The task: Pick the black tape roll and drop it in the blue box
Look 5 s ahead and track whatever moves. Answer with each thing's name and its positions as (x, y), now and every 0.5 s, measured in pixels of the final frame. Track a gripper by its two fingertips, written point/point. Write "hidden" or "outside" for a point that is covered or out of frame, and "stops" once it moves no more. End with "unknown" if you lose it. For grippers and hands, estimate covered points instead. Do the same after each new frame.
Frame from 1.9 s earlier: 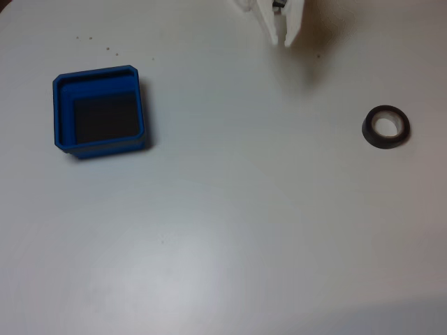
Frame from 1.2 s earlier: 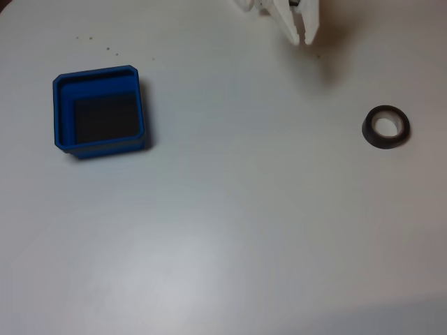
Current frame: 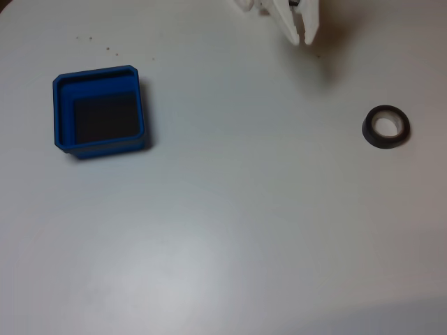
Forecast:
white robot gripper: (297, 44)/(308, 44) (336, 34)/(346, 32) (361, 28)/(370, 25) (356, 42)/(365, 38) (360, 61)/(369, 57) (361, 82)/(370, 77) (365, 87)/(374, 81) (367, 90)/(376, 84) (371, 98)/(380, 92) (374, 110)/(384, 105) (374, 118)/(385, 113)

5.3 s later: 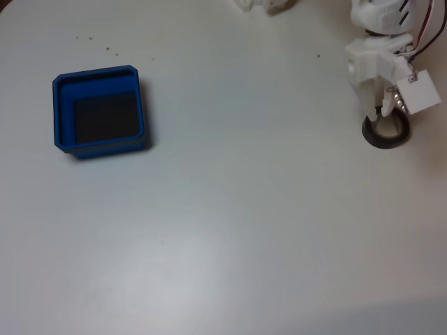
white robot gripper: (374, 120)/(385, 116) (375, 119)/(398, 112) (372, 123)/(395, 115) (368, 127)/(390, 119) (363, 132)/(385, 124) (358, 137)/(380, 129) (362, 136)/(384, 129) (369, 134)/(391, 126) (375, 132)/(397, 124) stops

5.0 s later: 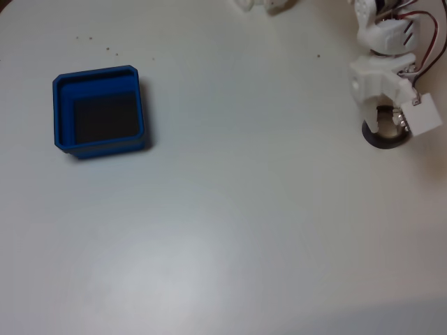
white robot gripper: (374, 132)/(397, 124) (371, 129)/(393, 122) (368, 127)/(390, 119) (363, 129)/(385, 122) (360, 131)/(381, 124) (361, 130)/(382, 124) (361, 129)/(382, 123) (361, 128)/(382, 122) (360, 127)/(381, 122) (357, 126)/(377, 123) (354, 126)/(369, 124)

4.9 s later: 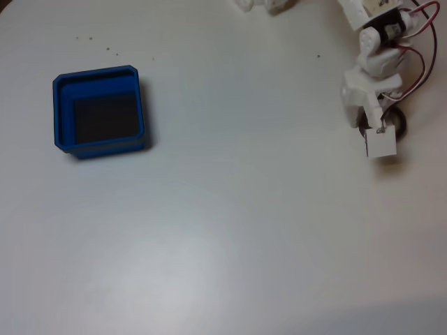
black tape roll: (383, 125) (379, 122) (377, 119) (395, 91) (320, 117) (230, 116) (141, 100) (107, 103) (104, 109) (106, 114) (108, 118)
white robot gripper: (354, 126)/(369, 124) (353, 126)/(367, 124) (352, 124)/(365, 121) (370, 87)/(383, 85) (293, 112)/(309, 114) (209, 108)/(222, 112) (129, 90)/(135, 98) (98, 91)/(103, 100) (96, 98)/(100, 107) (99, 103)/(103, 112) (101, 106)/(106, 115)

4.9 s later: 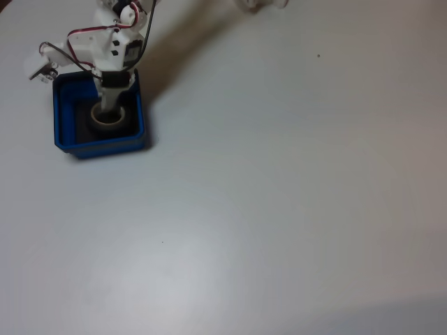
white robot gripper: (101, 106)/(105, 114) (101, 106)/(106, 117) (101, 106)/(107, 119) (99, 105)/(104, 119) (86, 99)/(91, 109) (153, 106)/(162, 112) (272, 122)/(289, 122) outside outside outside outside

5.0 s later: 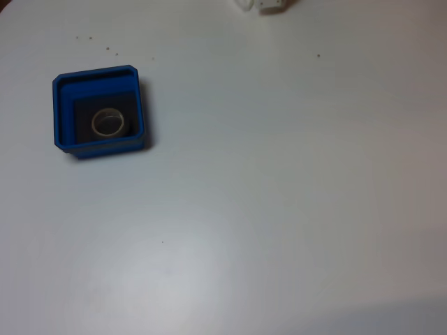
white robot gripper: outside outside (286, 44)/(299, 42) (286, 57)/(297, 55) (285, 70)/(295, 68) (285, 79)/(294, 77) (288, 67)/(298, 65) (294, 55)/(304, 55) (295, 50)/(306, 50) stops

